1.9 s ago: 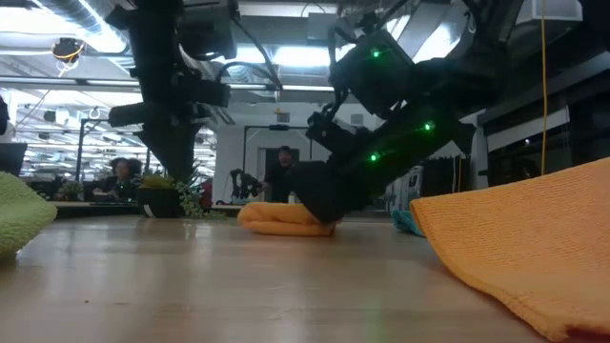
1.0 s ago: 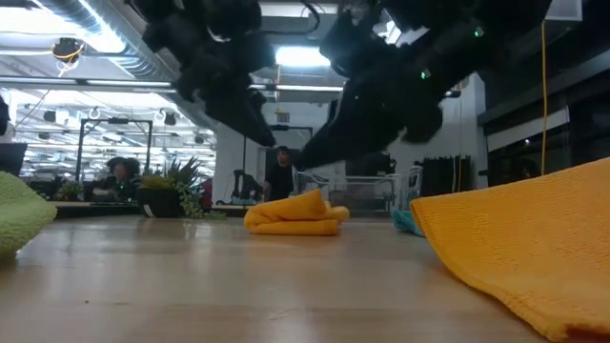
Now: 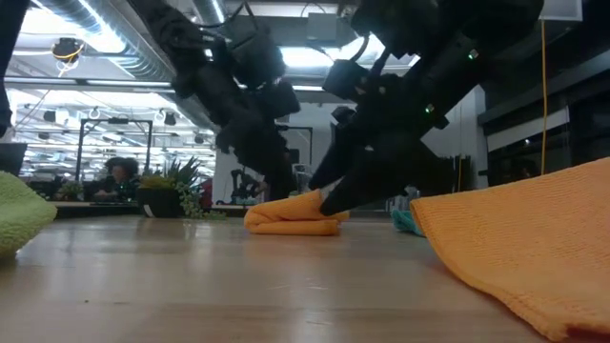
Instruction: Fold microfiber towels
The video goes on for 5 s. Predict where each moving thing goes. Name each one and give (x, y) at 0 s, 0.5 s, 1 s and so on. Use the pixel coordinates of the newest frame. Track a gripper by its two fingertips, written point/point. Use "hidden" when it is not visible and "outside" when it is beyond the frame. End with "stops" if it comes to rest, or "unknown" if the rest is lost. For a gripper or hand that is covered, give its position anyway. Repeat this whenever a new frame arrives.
folded orange towel: (295, 216) (294, 215) (292, 213) (295, 212) (305, 210) (337, 138) (368, 136) (371, 165) (360, 188) (339, 207) (339, 207)
robot's left gripper: (294, 189)/(291, 190) (298, 214)/(295, 216) (300, 216)/(296, 218) (302, 215)/(297, 214) (297, 180)/(293, 180) (262, 113)/(260, 110) (259, 113)/(255, 109) (259, 112)/(255, 107) (257, 113)/(253, 108) (256, 114)/(252, 109) (253, 116)/(249, 111)
robot's right gripper: (321, 213)/(309, 189) (336, 237)/(317, 211) (325, 249)/(308, 219) (324, 247)/(314, 230) (320, 236)/(320, 234) (336, 118)/(336, 116) (363, 115)/(364, 114) (363, 149)/(364, 149) (345, 170)/(350, 164) (323, 161)/(333, 156) (336, 158)/(339, 160)

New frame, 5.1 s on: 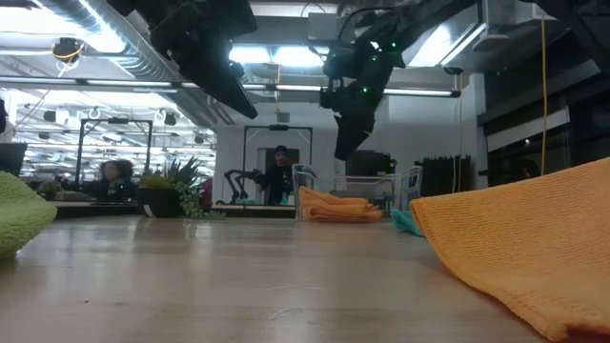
folded orange towel: (339, 207) (339, 207) (339, 207) (340, 207) (346, 207) (353, 207) (353, 207) (354, 209) stops
robot's left gripper: (254, 116)/(249, 111) (254, 116)/(250, 112) (256, 115)/(252, 110) (256, 116)/(252, 111) (236, 152)/(230, 151) (241, 148)/(236, 146) stops
robot's right gripper: (333, 157)/(338, 159) (333, 184)/(337, 183) (332, 205)/(333, 202) (339, 203)/(339, 201) (353, 186)/(353, 186) (368, 192)/(366, 191) (325, 170)/(334, 171) (332, 198)/(338, 200) (333, 215)/(339, 216) (340, 161)/(346, 162) (365, 114)/(368, 119)

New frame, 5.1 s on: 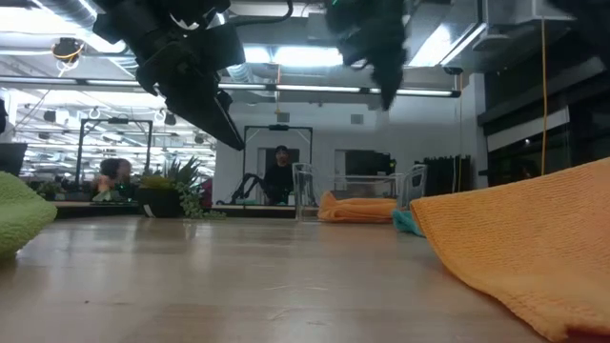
teal towel: (467, 222) (467, 222) (467, 222) (465, 222) (447, 224) (438, 225) (427, 222) (395, 204) (363, 188) (350, 190) (336, 191)
robot's left gripper: (241, 147)/(236, 145) (242, 146)/(238, 143) (249, 141)/(245, 138) (250, 140)/(246, 136) (250, 140)/(246, 136) (250, 140)/(246, 136) (251, 139)/(247, 136) (262, 127)/(258, 121) (283, 98)/(283, 84) (287, 108)/(286, 96) (289, 126)/(290, 118)
robot's right gripper: (383, 105)/(384, 110) (451, 130)/(446, 135) (460, 182)/(456, 181) (480, 192)/(477, 189) (458, 211)/(453, 211) (424, 196)/(420, 199) (423, 206)/(416, 212) (389, 190)/(389, 191) (331, 115)/(331, 115) (280, 122)/(280, 122) (289, 130)/(289, 130)

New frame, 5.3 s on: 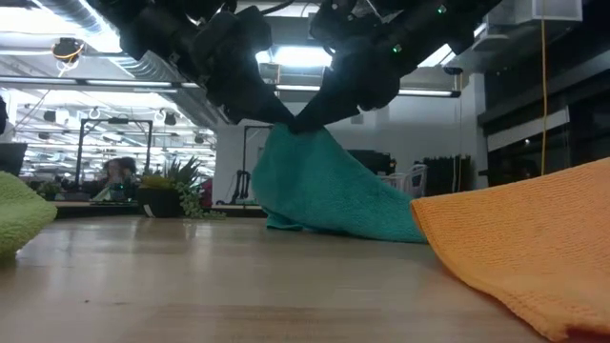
teal towel: (328, 192) (322, 194) (315, 196) (310, 197) (305, 198) (300, 200) (314, 181) (294, 107) (288, 140) (269, 191) (272, 192)
robot's left gripper: (290, 122)/(290, 121) (269, 129)/(269, 129) (260, 136)/(260, 136) (258, 134)/(258, 134) (257, 135)/(257, 135) (253, 139)/(253, 139) (265, 89)/(265, 89) outside outside (218, 99)/(218, 99) (226, 121)/(226, 121)
robot's right gripper: (289, 130)/(289, 130) (346, 172)/(345, 171) (396, 209)/(392, 212) (365, 202)/(365, 206) (376, 243)/(375, 242) (370, 248)/(370, 246) (383, 163)/(383, 163) (399, 10)/(399, 10) outside (355, 144)/(355, 144) (346, 156)/(346, 155)

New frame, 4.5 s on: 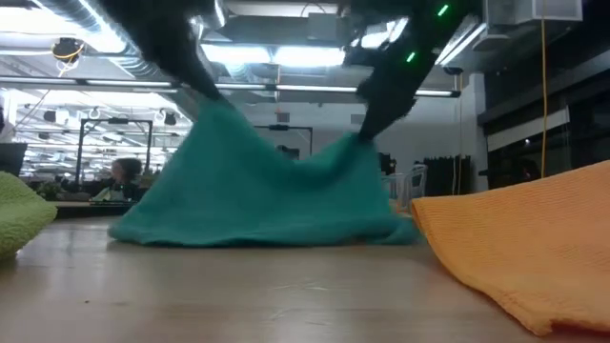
teal towel: (269, 191) (272, 192) (271, 195) (268, 207) (261, 226) (261, 226) (261, 226) (259, 226) stops
robot's left gripper: (218, 99)/(218, 99) (226, 121)/(226, 121) (189, 129)/(189, 129) (154, 156)/(150, 156) (163, 153)/(153, 152) (153, 164)/(137, 158) (156, 202)/(139, 204) (146, 219)/(125, 222) (98, 220)/(54, 213) (123, 214)/(89, 214) (117, 241)/(83, 246)
robot's right gripper: (355, 144)/(355, 144) (346, 156)/(346, 155) (356, 163)/(356, 163) (376, 198)/(377, 195) (394, 195)/(389, 200) (379, 192)/(375, 193) (382, 205)/(380, 202) (347, 218)/(352, 216) (347, 236)/(354, 232) (348, 236)/(354, 233) (355, 210)/(355, 207)

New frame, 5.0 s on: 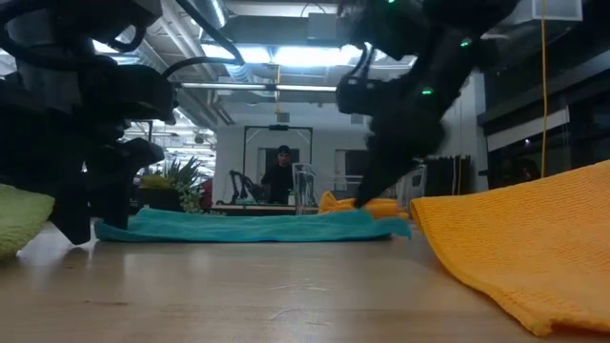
robot's left gripper: (117, 241)/(83, 246) (117, 240)/(85, 245) (121, 239)/(91, 244) (124, 237)/(103, 242) stops
robot's right gripper: (355, 210)/(355, 207) (393, 237)/(382, 229) (396, 243)/(386, 235) (387, 235)/(377, 227) (399, 231)/(384, 222) (403, 237)/(388, 226) (411, 259)/(397, 249) (404, 256)/(403, 255) (399, 239)/(391, 234) (398, 236)/(386, 228) (403, 236)/(391, 225)

